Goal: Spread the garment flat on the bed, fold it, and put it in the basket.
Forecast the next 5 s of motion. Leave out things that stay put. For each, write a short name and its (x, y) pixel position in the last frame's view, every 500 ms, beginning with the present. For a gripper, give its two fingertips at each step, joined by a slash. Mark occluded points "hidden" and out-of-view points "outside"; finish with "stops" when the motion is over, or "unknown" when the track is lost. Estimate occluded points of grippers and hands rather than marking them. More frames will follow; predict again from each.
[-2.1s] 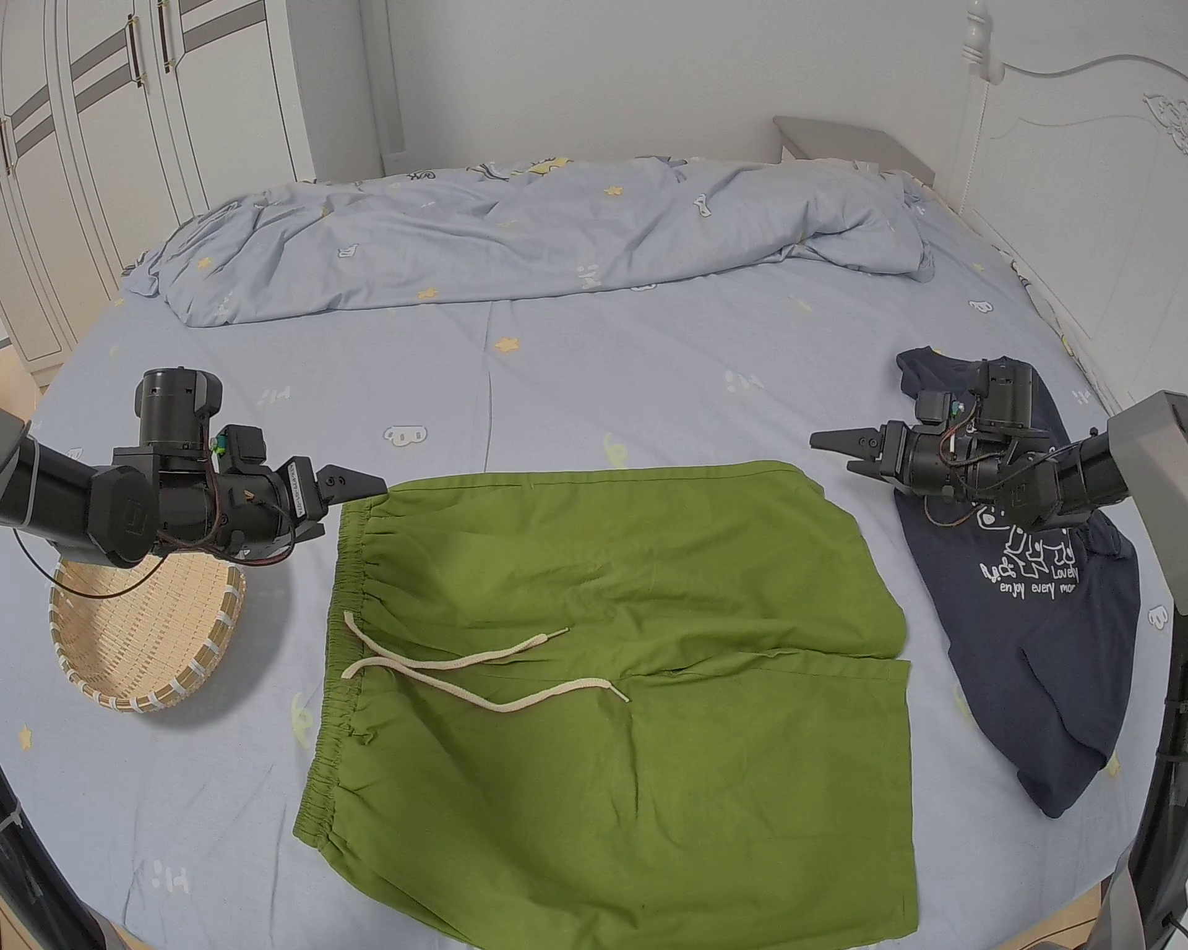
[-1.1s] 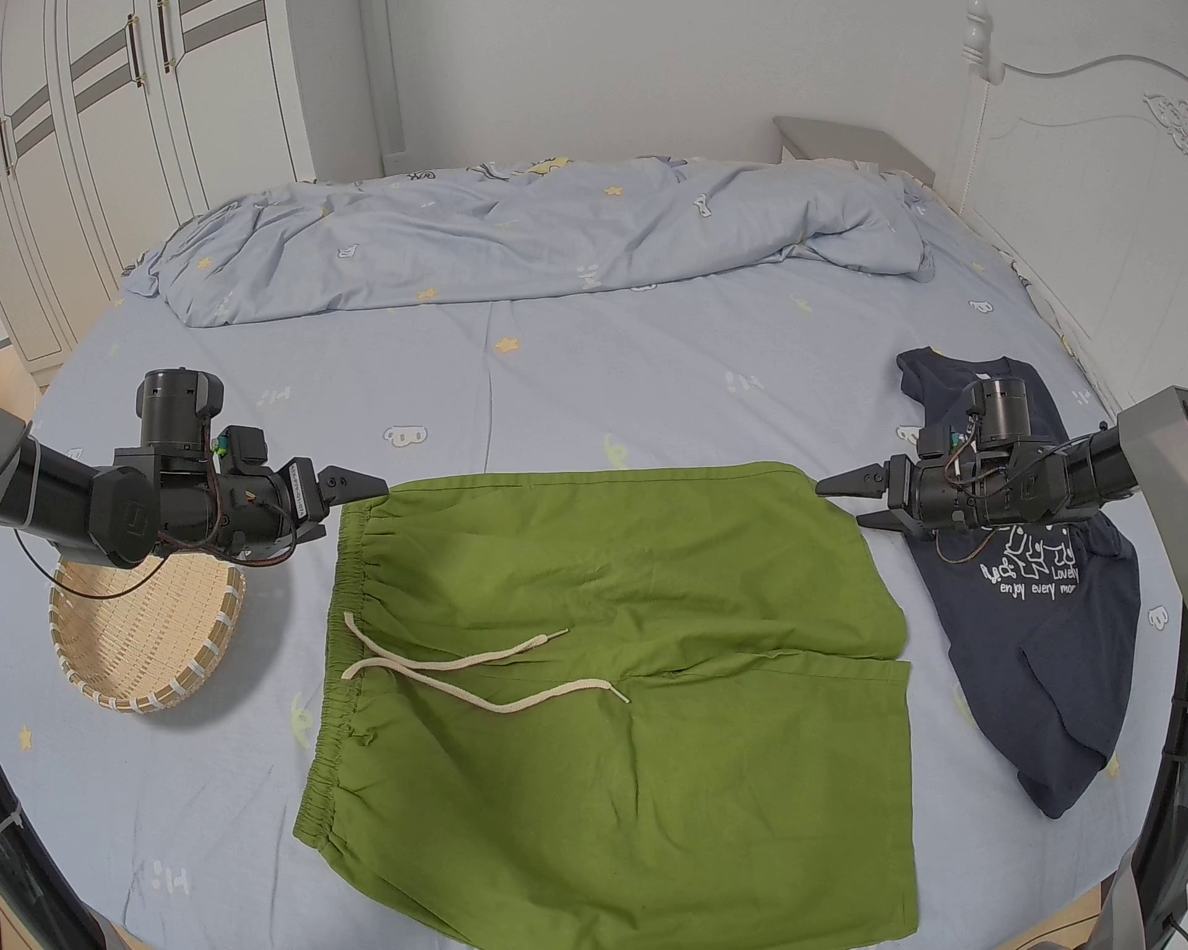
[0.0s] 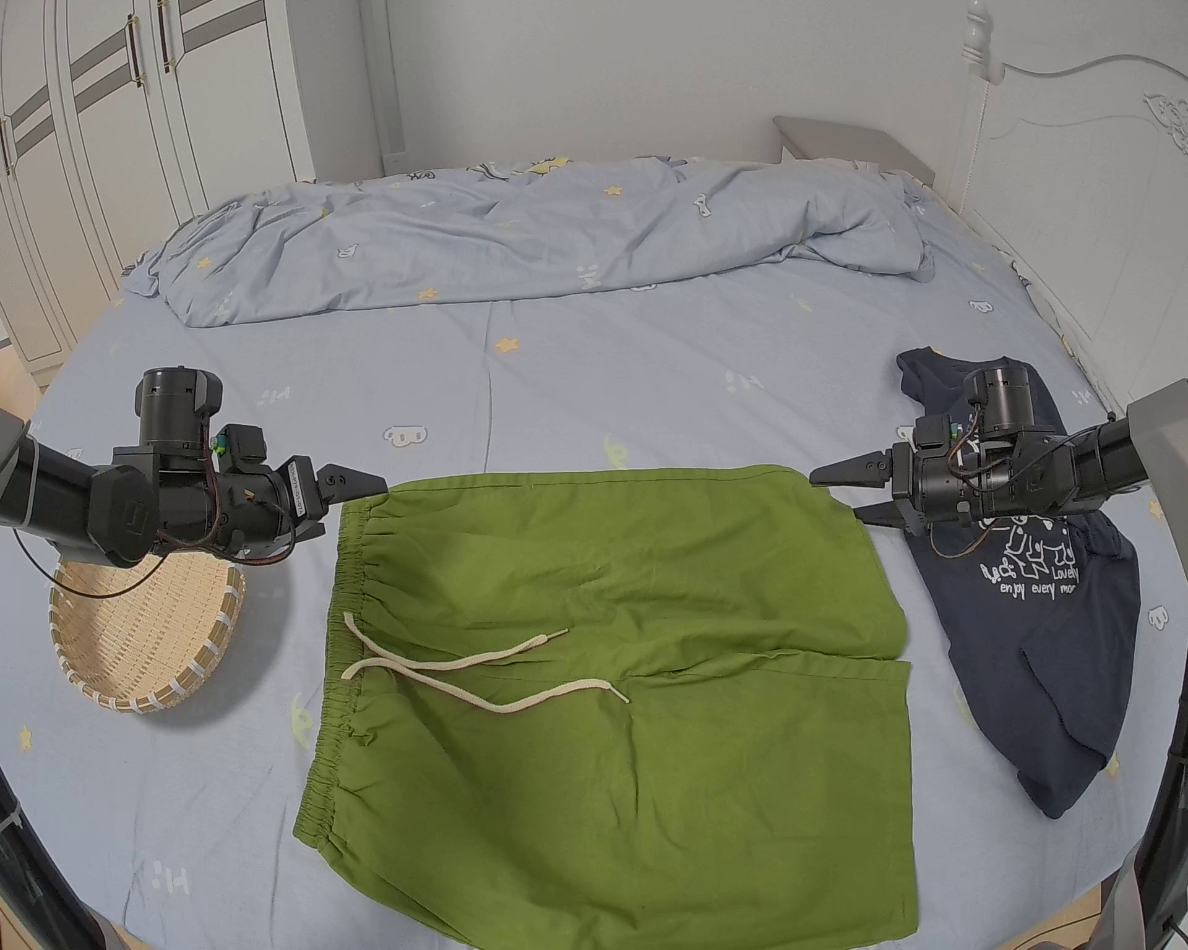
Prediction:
robot's left gripper: (323, 521)/(383, 485) (323, 522)/(382, 485) (316, 529)/(376, 491) (248, 673)/(308, 644) (270, 797)/(325, 792) (302, 801)/(357, 795) (333, 812)/(376, 798) (330, 811)/(365, 794) (333, 807)/(344, 802) (309, 797)/(312, 797) (305, 809)/(309, 809)
robot's right gripper: (813, 480)/(844, 515) (825, 448)/(846, 483) (851, 443)/(872, 481) (890, 580)/(921, 611) (927, 684)/(957, 701) (930, 687)/(958, 698) (932, 689)/(959, 697) (932, 692)/(959, 700) (932, 692)/(959, 700) (924, 732)/(954, 737) (897, 878)/(935, 866)

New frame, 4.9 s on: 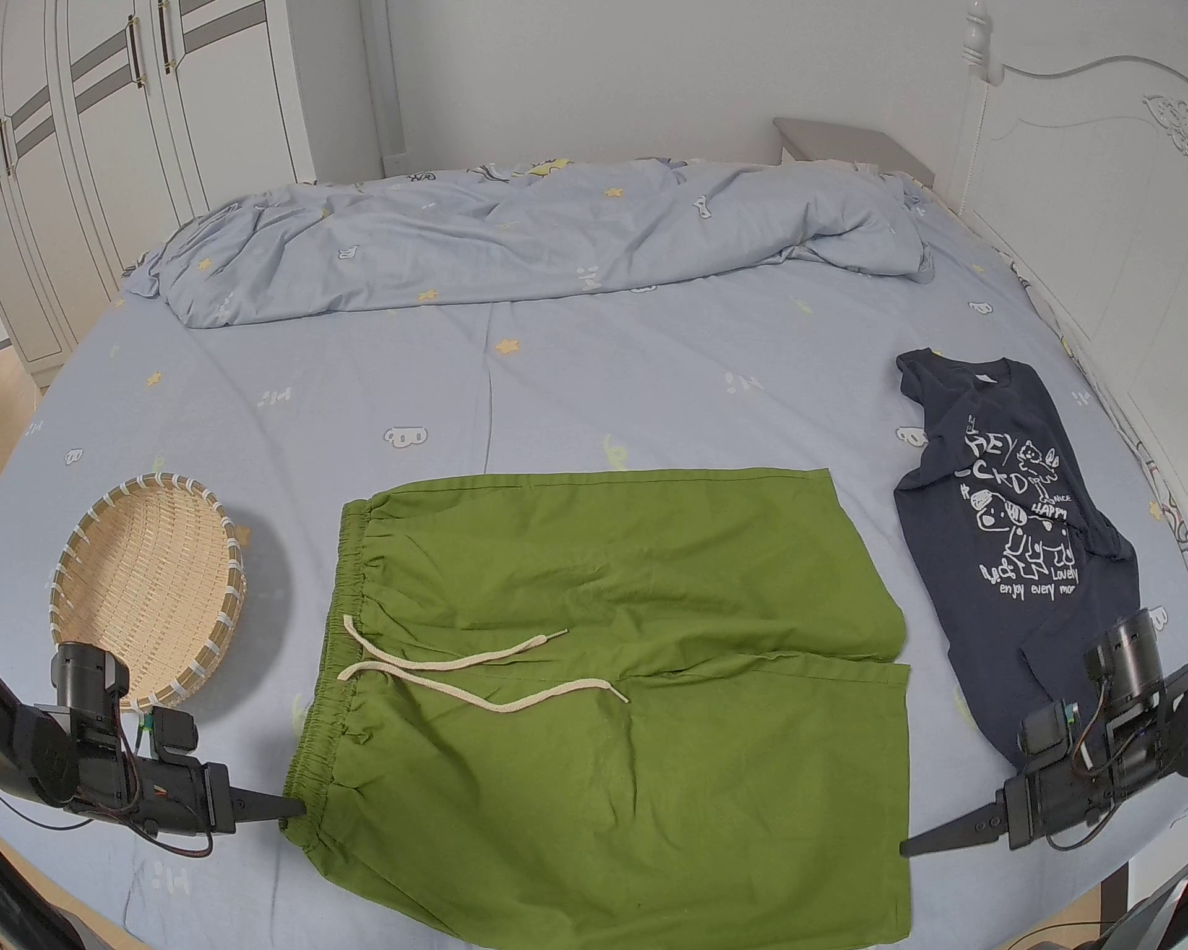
green drawstring shorts: (616, 703) (617, 704) (618, 706) (618, 707) (619, 706) (620, 705) (613, 641) (616, 591) (623, 579) (629, 567) (628, 568)
robot's left gripper: (298, 805)/(302, 804) (313, 811)/(317, 811) (315, 809)/(319, 809) (316, 809)/(320, 809) (316, 808)/(320, 808) (313, 802)/(316, 802) (272, 640)/(276, 636) (282, 492)/(285, 487) (309, 486)/(312, 480) (315, 493)/(319, 489) (326, 502)/(329, 497)
robot's right gripper: (903, 848)/(939, 839) (876, 922)/(917, 907) (849, 949)/(897, 924) outside/(889, 935) (879, 931)/(882, 930) (893, 914)/(896, 913) (902, 676)/(904, 676) (896, 489)/(899, 490) (894, 422)/(896, 423) (890, 428)/(893, 430) (885, 467)/(888, 468)

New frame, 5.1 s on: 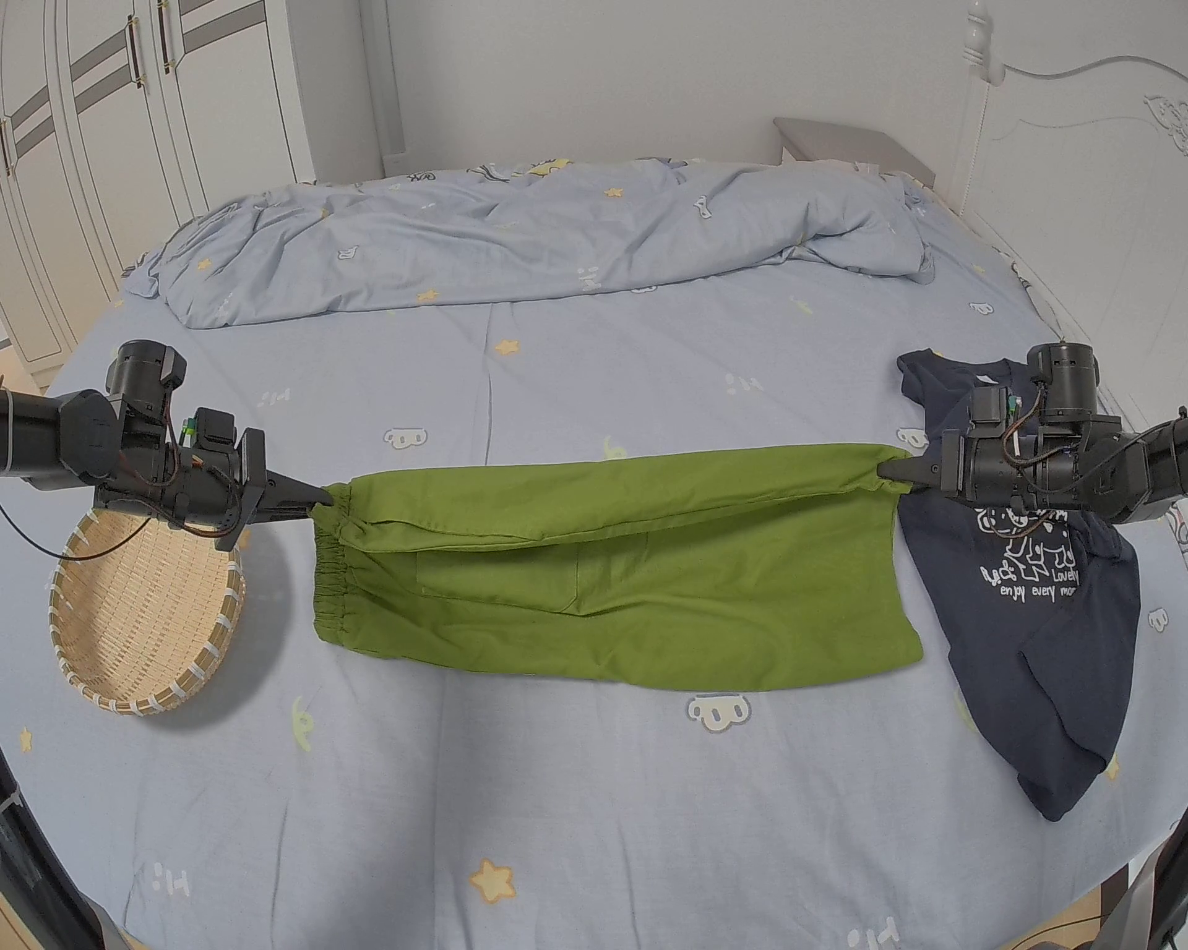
robot's left gripper: (325, 503)/(328, 498) (332, 508)/(335, 503) (343, 515)/(347, 511) (357, 544)/(392, 511) (380, 498)/(427, 436) (389, 432)/(425, 364) (341, 424)/(382, 356) (317, 520)/(364, 485) (343, 566)/(390, 536) (352, 571)/(397, 541) (370, 556)/(377, 551)
robot's right gripper: (883, 470)/(886, 472) (865, 506)/(868, 507) (857, 516)/(860, 517) (832, 518)/(871, 529) (831, 519)/(873, 531) (845, 510)/(887, 523) (863, 497)/(904, 518) (874, 481)/(915, 508) (872, 481)/(913, 507) (872, 481)/(913, 507) (866, 525)/(914, 546)

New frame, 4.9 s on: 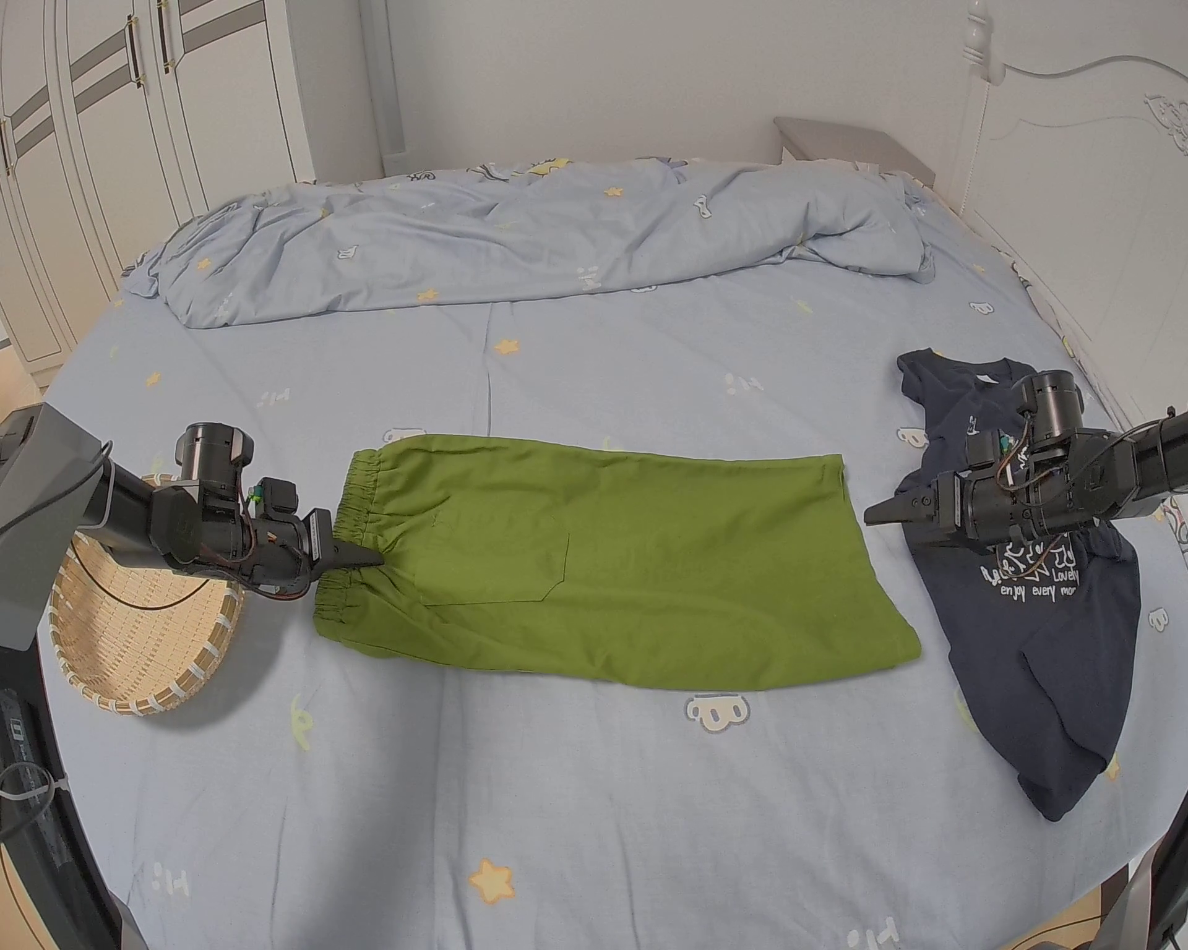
green drawstring shorts: (605, 566) (601, 559) (599, 557) (598, 557) (599, 574) (603, 663) (607, 753) (601, 822) (551, 813) (482, 785) (472, 774)
robot's left gripper: (371, 561)/(378, 556) (365, 529)/(372, 523) (362, 523)/(369, 517) (361, 523)/(368, 517) (355, 528)/(362, 522) (321, 576)/(329, 568) (302, 740)/(310, 736) (299, 796)/(308, 793) (257, 760)/(267, 760) (185, 707)/(195, 707) (222, 678)/(234, 678)
robot's right gripper: (867, 518)/(914, 540) (850, 554)/(899, 571) (824, 583)/(874, 596) (845, 591)/(853, 593) (857, 575)/(861, 576) (907, 608)/(911, 609) (936, 772)/(939, 771) (927, 828)/(939, 824) (910, 815)/(960, 805) (909, 740)/(958, 743) (904, 740)/(955, 745)

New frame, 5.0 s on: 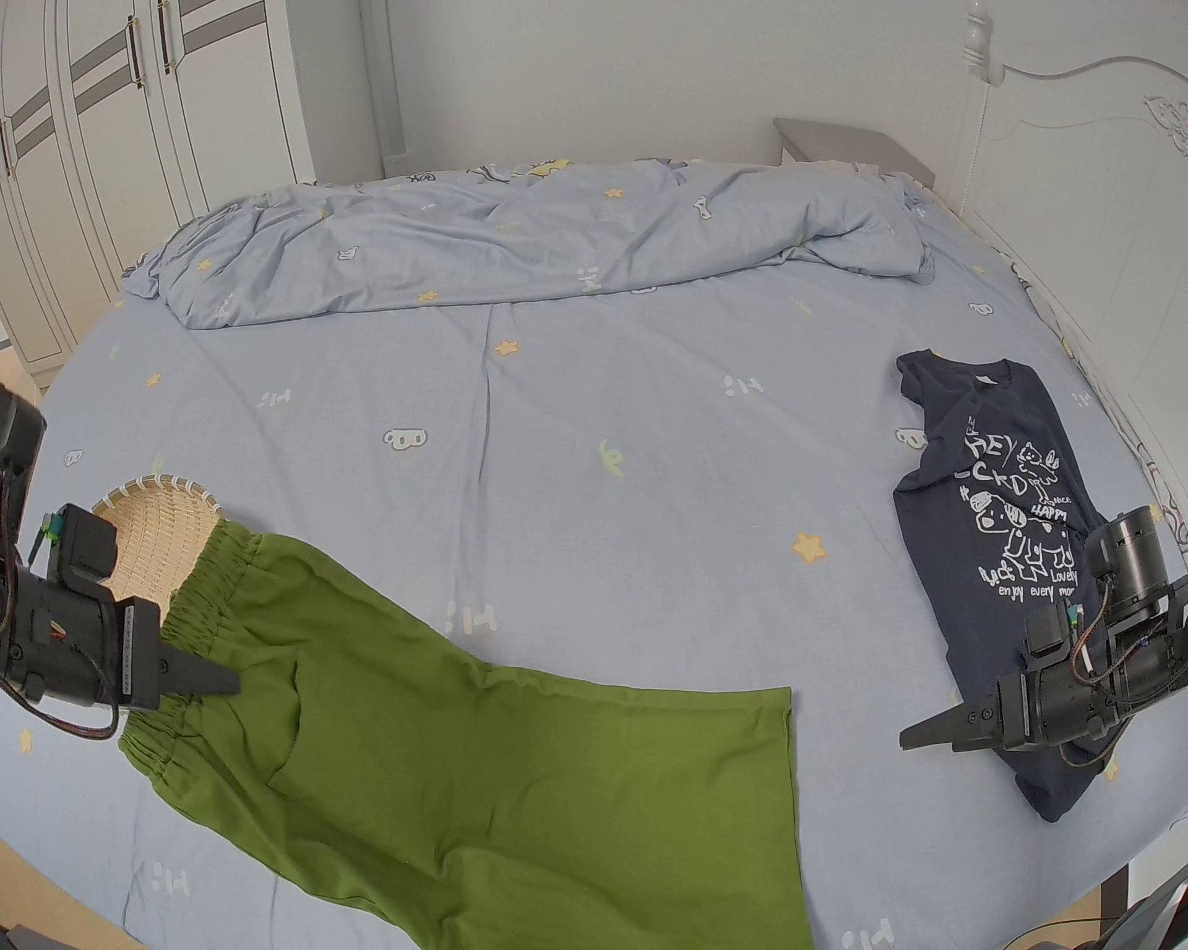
green drawstring shorts: (472, 774) (522, 786) (572, 798) (616, 810) (635, 822) (635, 822) (635, 822) (635, 822) (639, 822) (646, 823) (628, 831)
robot's left gripper: (222, 678)/(234, 678) (417, 755)/(439, 758) (608, 774)/(634, 773) (668, 781)/(702, 777) (643, 788)/(793, 757) (522, 754)/(638, 719) (452, 791)/(527, 775) (465, 800)/(541, 789) (503, 824)/(582, 822) (552, 829)/(634, 820) (566, 820)/(573, 820)
robot's right gripper: (904, 740)/(955, 745) (908, 736)/(961, 741) (909, 739)/(962, 744) (909, 742)/(962, 746) (909, 743)/(962, 746) (927, 670)/(976, 678) (998, 577)/(1033, 595) (1009, 573)/(1042, 590) stops

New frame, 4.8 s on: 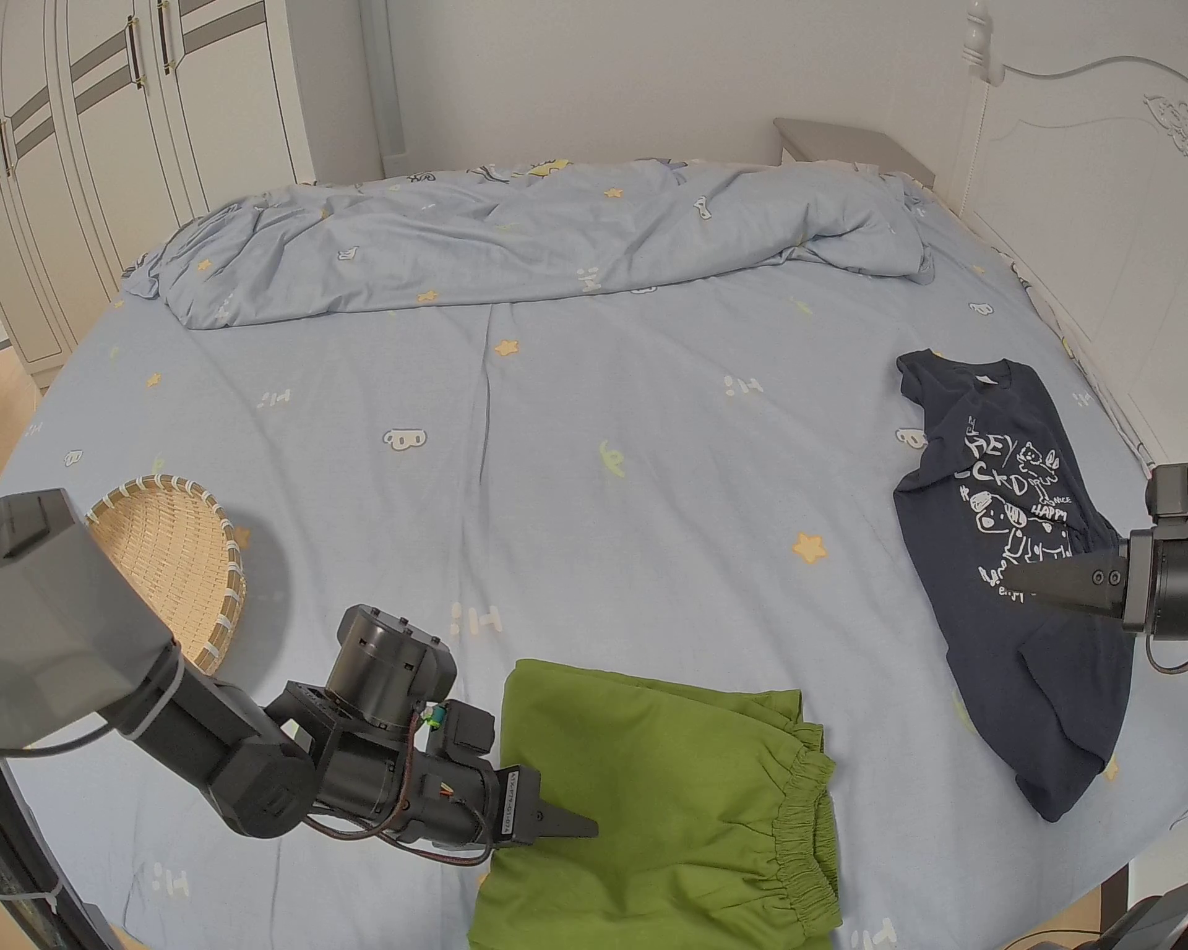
green drawstring shorts: (651, 824) (592, 841) (561, 838) (530, 836) (499, 833) (486, 817) (405, 718) (329, 549) (320, 499) (274, 509) (263, 524)
robot's left gripper: (574, 827)/(596, 824) (518, 843)/(526, 842) (445, 782)/(453, 782) (456, 801)/(464, 801) (469, 833)/(478, 834) (437, 830)/(447, 835) (373, 708)/(382, 717) (287, 441)/(295, 444) (239, 399)/(245, 398) (192, 405)/(197, 403) (177, 386)/(183, 384)

